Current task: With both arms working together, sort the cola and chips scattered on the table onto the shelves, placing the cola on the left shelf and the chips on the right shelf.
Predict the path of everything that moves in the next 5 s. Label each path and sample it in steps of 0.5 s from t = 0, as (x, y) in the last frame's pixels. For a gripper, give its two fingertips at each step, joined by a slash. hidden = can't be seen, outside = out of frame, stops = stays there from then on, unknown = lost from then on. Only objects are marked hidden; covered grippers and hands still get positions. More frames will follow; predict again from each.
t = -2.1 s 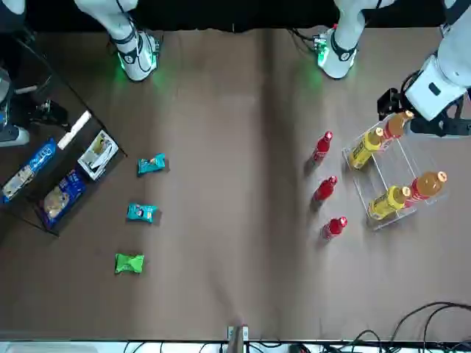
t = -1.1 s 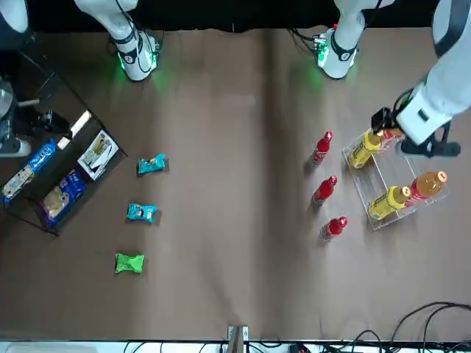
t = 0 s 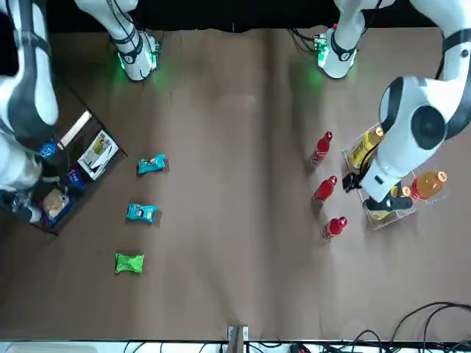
green chip bag: (130, 263) (130, 263) (130, 263) (130, 263) (130, 263) (130, 264) (125, 265) (106, 250) (53, 190) hidden hidden
red cola bottle: (333, 228) (333, 228) (333, 228) (333, 228) (333, 228) (334, 228) (337, 228) (353, 220) (408, 153) (434, 124) (433, 125)
left gripper: (81, 194)/(68, 188) (93, 236)/(86, 217) (107, 260)/(108, 229) (120, 277)/(123, 247) (124, 276)/(126, 253) (123, 270)/(124, 260) (118, 269)/(118, 262) (99, 256)/(99, 249) (43, 196)/(42, 188) outside outside
right gripper: (345, 187)/(359, 194) (336, 211)/(350, 219) (335, 216)/(349, 225) (336, 216)/(350, 226) (335, 217)/(348, 226) (336, 219)/(347, 226) (340, 219)/(348, 225) (356, 211)/(365, 218) (417, 143)/(425, 151) (452, 112)/(456, 120) (450, 112)/(455, 120)

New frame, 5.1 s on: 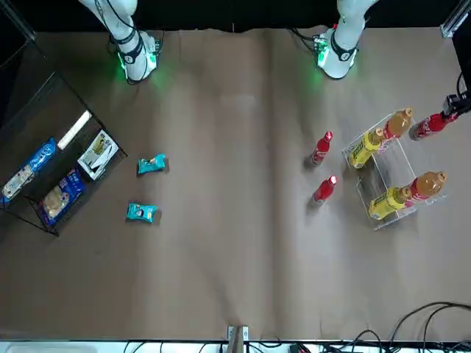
teal chip bag: (141, 213) (141, 213) (141, 213) (141, 213) (141, 213) (141, 213) (141, 213) (141, 213) (141, 212) (140, 209) (97, 173)
red cola bottle: (433, 125) (428, 115) (431, 115) (433, 113) (432, 113) (427, 116) (420, 115) (417, 107) (419, 107) hidden hidden
left gripper: outside outside outside outside outside outside (85, 208)/(83, 184) (128, 229)/(125, 201) (134, 227)/(134, 201) (136, 214)/(136, 206) (92, 181)/(90, 174)
right gripper: (449, 113)/(454, 120) (444, 102)/(449, 109) (447, 102)/(452, 110) (450, 98)/(455, 106) (448, 99)/(453, 106) (442, 102)/(447, 110) (434, 103)/(438, 112) (428, 100)/(428, 116) (395, 133)/(393, 150) (336, 169)/(341, 181) (329, 174)/(339, 185)

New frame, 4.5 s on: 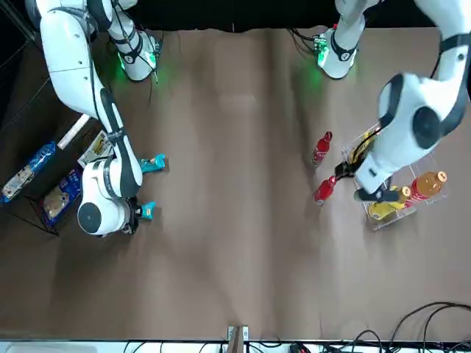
teal chip bag: (143, 211) (100, 175) (58, 139) (17, 105) (1, 101) (4, 113) (6, 124) stops
red cola bottle: (324, 190) (324, 190) (324, 190) (324, 190) (324, 190) (324, 191) (343, 183) (387, 163) (421, 145) (435, 129) (437, 123)
left gripper: (139, 216)/(139, 208) (95, 183)/(93, 176) (51, 151)/(48, 144) (19, 121)/(15, 114) outside outside outside (39, 145)/(26, 119) (103, 173)/(97, 148) (138, 181)/(134, 159) (145, 180)/(140, 161)
right gripper: (336, 168)/(341, 181) (330, 173)/(339, 185) (323, 178)/(337, 189) (322, 179)/(335, 188) (325, 179)/(335, 185) (327, 179)/(335, 185) (346, 172)/(354, 178) (392, 152)/(400, 160) (433, 133)/(439, 140) (449, 115)/(455, 122) (452, 109)/(457, 116)

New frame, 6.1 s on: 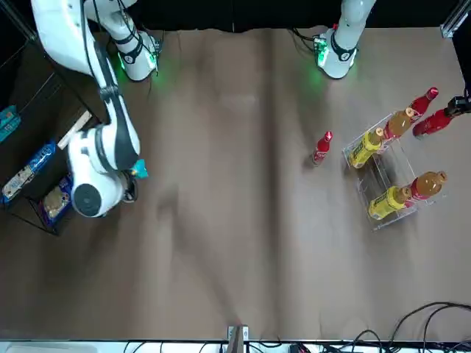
teal chip bag: (136, 170) (85, 115) (46, 80) (36, 74) (38, 78) (40, 82) stops
red cola bottle: (435, 122) (434, 124) (428, 129) stops
left gripper: (135, 176)/(131, 170) (81, 122)/(76, 117) (40, 88)/(35, 82) (29, 83)/(22, 74) (29, 90)/(20, 74) (29, 97)/(18, 75) (42, 118)/(34, 100) (56, 140)/(51, 127) (72, 158)/(68, 148) (84, 161)/(79, 150) (89, 153)/(85, 142)
right gripper: (450, 109)/(455, 116) (449, 110)/(454, 118) (441, 116)/(446, 123) (428, 122)/(432, 130) (412, 127)/(415, 138) (397, 132)/(399, 145) (369, 135)/(375, 146) (339, 139)/(351, 147) (319, 140)/(334, 147) (320, 136)/(334, 143) (323, 135)/(333, 141)

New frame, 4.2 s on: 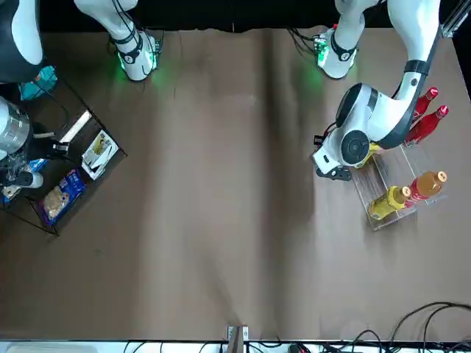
red cola bottle: hidden hidden hidden hidden (355, 152) (395, 145) (423, 136) (436, 131) (442, 129) (441, 135) (437, 140)
left gripper: (80, 161)/(75, 151) (86, 160)/(82, 149) (91, 149)/(87, 137) (87, 143)/(83, 130) (82, 141)/(79, 129) (80, 137)/(76, 123) stops
right gripper: (319, 138)/(335, 145) (321, 135)/(334, 142) (324, 135)/(332, 141) (327, 137)/(335, 143) (359, 136)/(368, 143) (404, 128)/(411, 135) (437, 118)/(442, 126) (450, 112)/(455, 120) (456, 111)/(461, 119) (456, 118)/(461, 126) (452, 125)/(457, 132)

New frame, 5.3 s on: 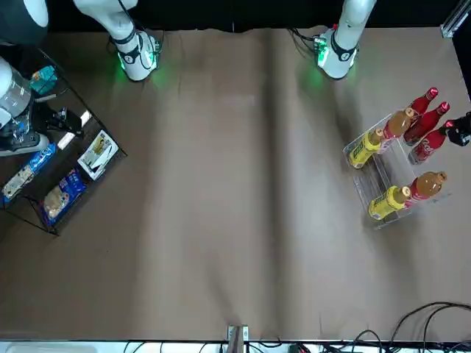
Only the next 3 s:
right gripper: (445, 128)/(450, 135) (450, 124)/(450, 140) (439, 135)/(435, 147) (400, 145)/(399, 155) (368, 151)/(370, 165) (363, 152)/(366, 165) (361, 146)/(365, 157)

